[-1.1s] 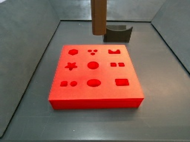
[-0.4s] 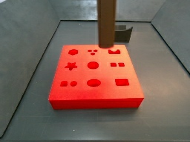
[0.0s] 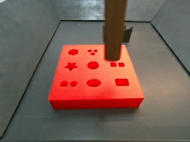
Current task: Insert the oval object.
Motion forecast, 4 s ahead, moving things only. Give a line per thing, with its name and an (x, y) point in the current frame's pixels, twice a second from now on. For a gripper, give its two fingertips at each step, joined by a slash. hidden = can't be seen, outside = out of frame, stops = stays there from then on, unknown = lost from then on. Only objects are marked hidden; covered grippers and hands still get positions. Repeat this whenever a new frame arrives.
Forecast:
brown oval peg: (115, 21) (100, 30) (103, 36) (100, 47) (98, 51) (96, 54) (94, 59) (93, 66) (97, 73)
gripper: outside (112, 2)/(88, 4) (115, 11)/(92, 11) (110, 30)/(90, 30) (108, 33)/(88, 33) (106, 36)/(86, 35) (103, 41)/(84, 39) (102, 52)/(85, 50) (106, 60)/(90, 58)

